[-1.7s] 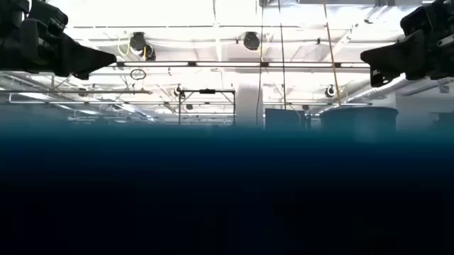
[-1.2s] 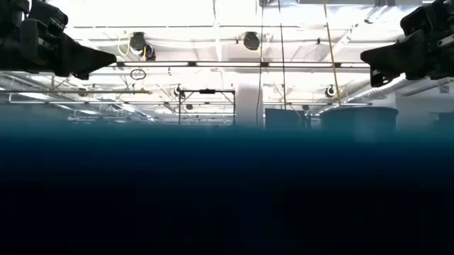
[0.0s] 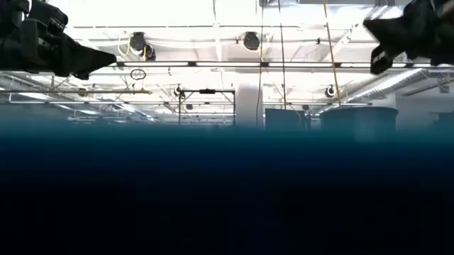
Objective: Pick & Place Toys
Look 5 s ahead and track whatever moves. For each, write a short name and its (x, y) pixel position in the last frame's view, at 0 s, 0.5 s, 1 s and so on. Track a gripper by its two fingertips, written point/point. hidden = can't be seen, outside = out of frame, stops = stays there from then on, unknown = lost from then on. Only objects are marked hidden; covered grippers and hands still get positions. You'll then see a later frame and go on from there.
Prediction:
robot's left gripper: (118, 59)/(117, 57) (118, 59)/(117, 57) (120, 61)/(119, 61) outside outside outside outside outside outside outside outside
robot's right gripper: (359, 31)/(359, 31) outside (285, 12)/(285, 12) (277, 5)/(277, 5) (260, 0)/(260, 0) (261, 15)/(261, 15) outside outside/(259, 16) outside outside/(259, 11) outside/(262, 19)

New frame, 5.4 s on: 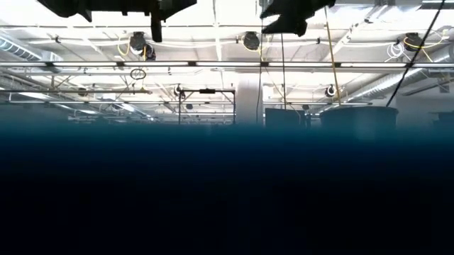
robot's left gripper: outside (198, 4)/outside (198, 4)/outside (199, 5)/outside (199, 7)/outside (199, 8)/outside (199, 8)/outside (199, 9)/outside (207, 22)/(206, 1) (226, 14)/outside outside
robot's right gripper: (262, 25)/(264, 38) (311, 99)/(292, 96) (343, 136)/(317, 131) (343, 160)/(318, 154) (339, 161)/(318, 155) (333, 159)/(322, 156) (317, 145)/(305, 141) (263, 65)/(262, 66) outside outside outside

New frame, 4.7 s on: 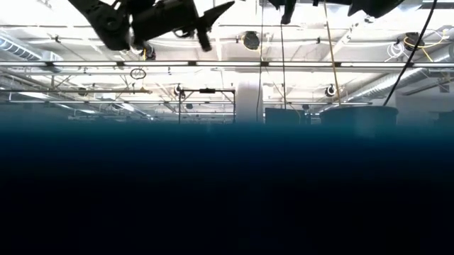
robot's left gripper: outside outside outside outside outside outside outside outside outside outside (246, 3)/outside
robot's right gripper: outside outside outside outside outside outside outside outside outside outside outside/(240, 0)

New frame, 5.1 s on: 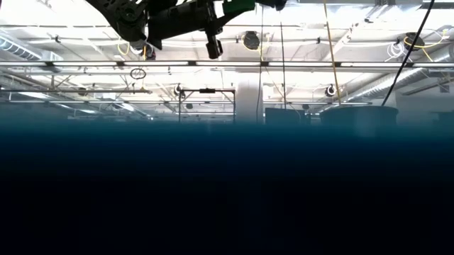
green toy: (240, 4) (248, 2) (249, 2) (251, 2) (256, 3) (261, 5) (274, 51) (285, 98) hidden hidden hidden
robot's left gripper: (246, 2)/outside outside outside outside (245, 8)/outside (237, 13)/outside outside outside outside outside outside
robot's right gripper: outside/(240, 1) (241, 7)/(244, 13) outside/(242, 7) (240, 1)/(241, 6) (241, 1)/(243, 5) (255, 7)/(257, 10) (274, 49)/(279, 51) (287, 95)/(294, 96) (285, 122)/(292, 124) (282, 109)/(287, 108) (285, 120)/(287, 120)

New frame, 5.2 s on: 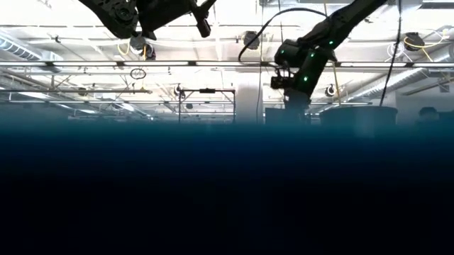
robot's left gripper: outside outside outside outside outside (186, 31)/(184, 9) (148, 80)/(156, 67) (140, 108)/(153, 96) (138, 121)/(151, 110) (142, 128)/(159, 114) (146, 134)/(166, 117)
robot's right gripper: (286, 127)/(287, 127) (284, 137)/(284, 137) (286, 138)/(285, 135) (282, 105)/(284, 103) (262, 39)/(271, 47) (243, 22)/(250, 37) (229, 48)/(238, 61) (246, 53)/(253, 69) (253, 51)/(260, 68) (253, 54)/(260, 70) (254, 55)/(260, 70)

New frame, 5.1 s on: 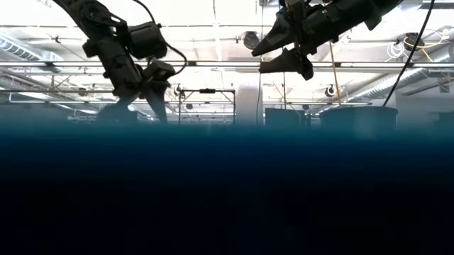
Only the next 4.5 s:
robot's left gripper: (147, 139)/(168, 122) (155, 144)/(176, 127) (161, 144)/(170, 137) (163, 130)/(168, 126) (167, 118)/(167, 118) (172, 114)/(172, 113) (201, 44)/(201, 39) (200, 40)/(201, 17) (197, 75)/(194, 55) (192, 102)/(188, 89)
robot's right gripper: (254, 55)/(260, 70) (254, 55)/(260, 70) (254, 55)/(260, 70) (254, 55)/(260, 70) (254, 55)/(260, 70) (254, 55)/(260, 70) (254, 56)/(260, 70) (254, 56)/(261, 71) (260, 65)/(266, 79) (269, 78)/(276, 90)

